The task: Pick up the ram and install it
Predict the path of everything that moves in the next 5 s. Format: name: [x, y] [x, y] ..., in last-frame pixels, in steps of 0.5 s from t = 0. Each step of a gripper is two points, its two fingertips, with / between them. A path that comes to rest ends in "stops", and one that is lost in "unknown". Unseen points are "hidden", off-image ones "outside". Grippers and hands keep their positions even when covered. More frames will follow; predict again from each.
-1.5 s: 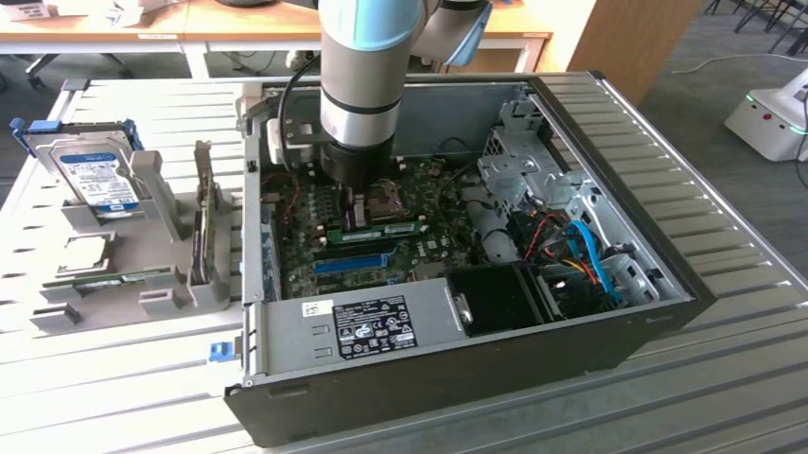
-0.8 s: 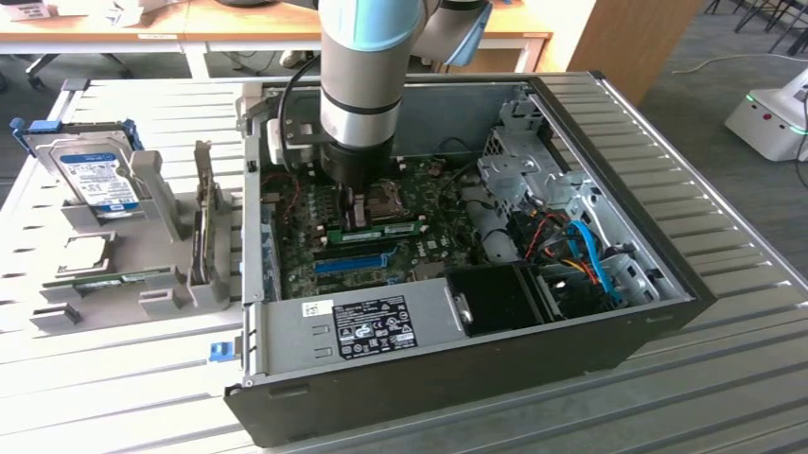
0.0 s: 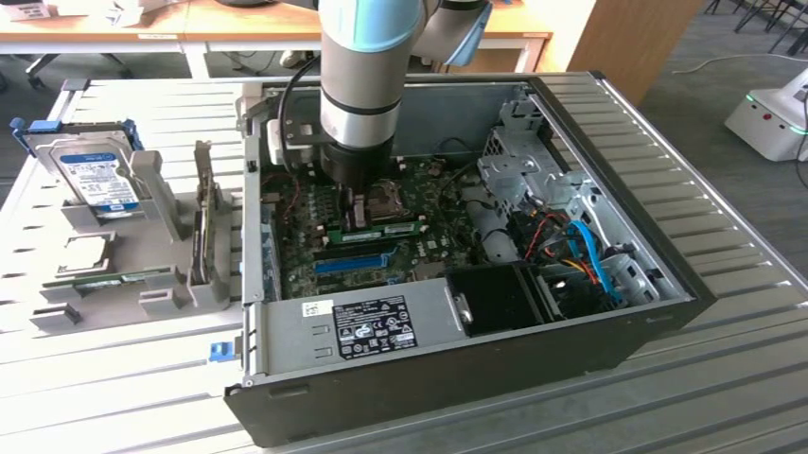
black robot gripper: [357, 231]/[356, 227] [357, 231]/[356, 227] [357, 231]/[356, 227] [357, 230]/[356, 226] [358, 225]/[357, 221] [358, 221]/[357, 216] [359, 215]/[357, 210] [359, 204]/[357, 199] [359, 193]/[357, 188] [359, 180]/[357, 175] [359, 171]/[358, 166]

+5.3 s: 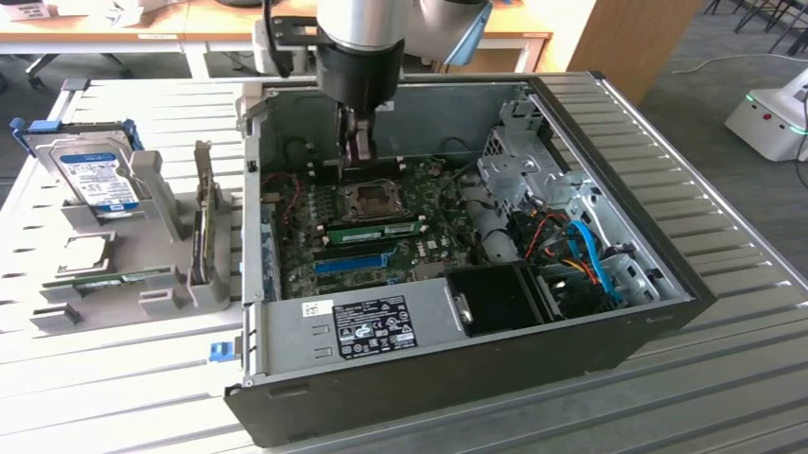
black robot gripper: [360, 165]/[359, 160] [360, 160]/[359, 155] [360, 154]/[359, 149] [361, 150]/[360, 145] [361, 150]/[360, 145] [366, 150]/[365, 145] [378, 150]/[377, 145] [391, 150]/[390, 145] [401, 149]/[400, 144] [407, 149]/[406, 144] [411, 148]/[409, 143]

